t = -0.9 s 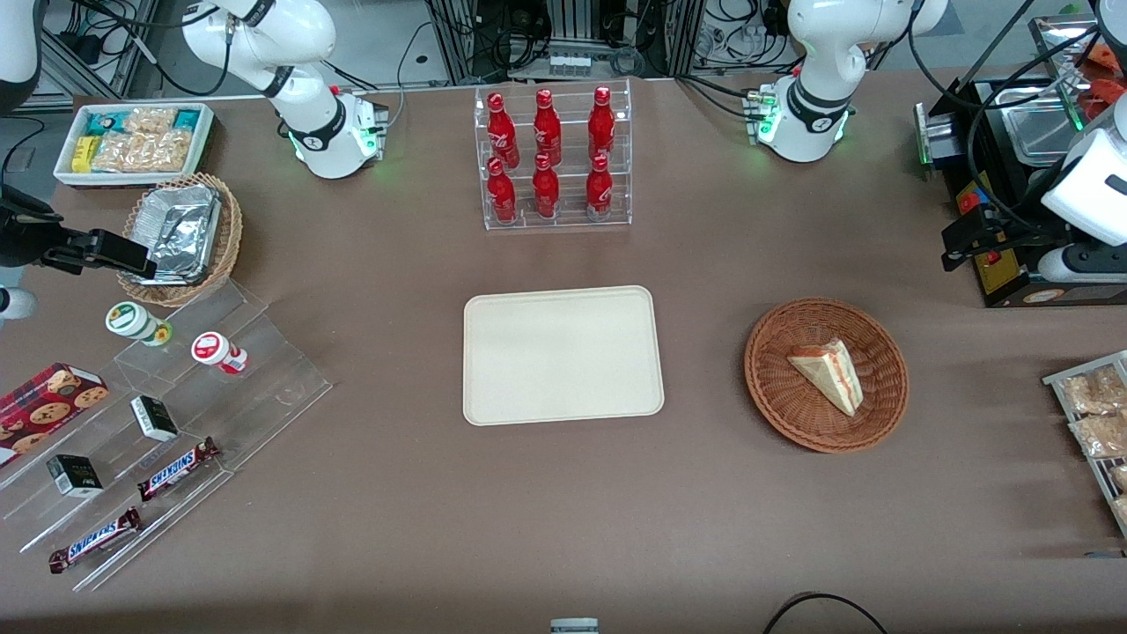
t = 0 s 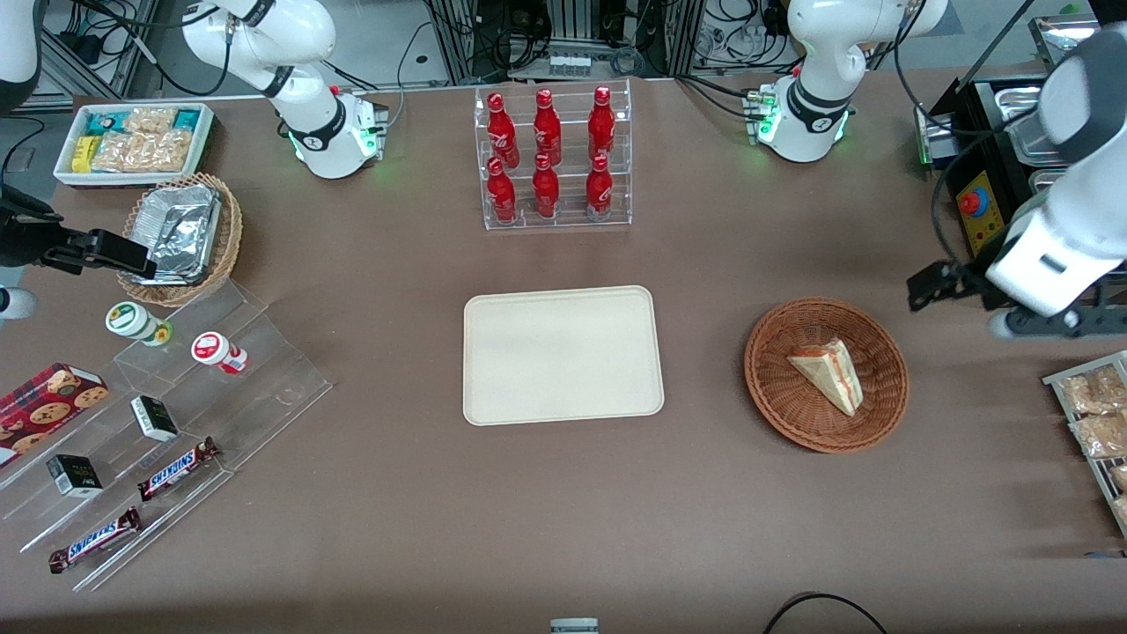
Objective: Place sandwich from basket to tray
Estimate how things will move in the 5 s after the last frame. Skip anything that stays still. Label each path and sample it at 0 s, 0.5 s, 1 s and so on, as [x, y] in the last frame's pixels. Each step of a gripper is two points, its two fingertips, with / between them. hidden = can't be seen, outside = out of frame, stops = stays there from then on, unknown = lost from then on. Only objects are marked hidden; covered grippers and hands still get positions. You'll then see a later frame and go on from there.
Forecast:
triangular sandwich: [831, 375] [831, 376] [831, 376] [832, 378] [834, 380] [812, 380] [745, 374] [678, 368] [620, 360] [571, 351] [568, 346]
gripper: [914, 306]/[983, 303] [867, 359]/[915, 339] [827, 364]/[864, 338] [818, 368]/[855, 343] [817, 372]/[843, 353] [844, 369]/[857, 361] [831, 359]/[841, 355] [681, 341]/[691, 339] [590, 339]/[599, 339] [567, 332]/[575, 332] [562, 327]/[570, 327]

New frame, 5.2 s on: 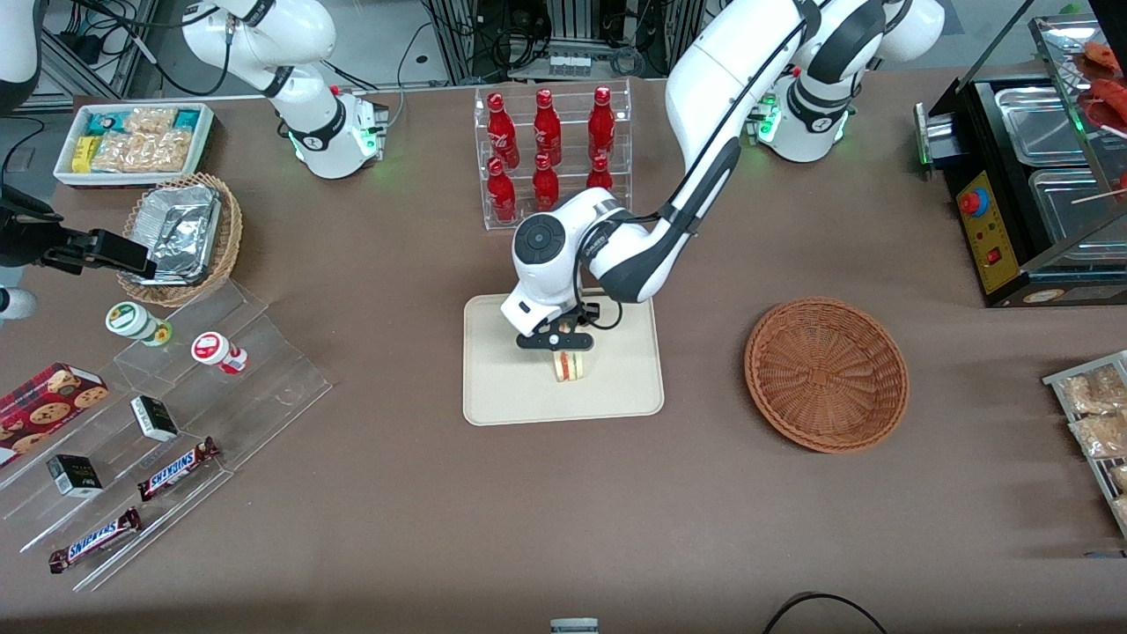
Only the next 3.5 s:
gripper: [561, 328]/[573, 328] [540, 338]/[585, 336] [625, 342]/[683, 328] [778, 311]/[844, 302] [889, 275]/[960, 273] [911, 260]/[982, 262] [923, 266]/[997, 267] unknown

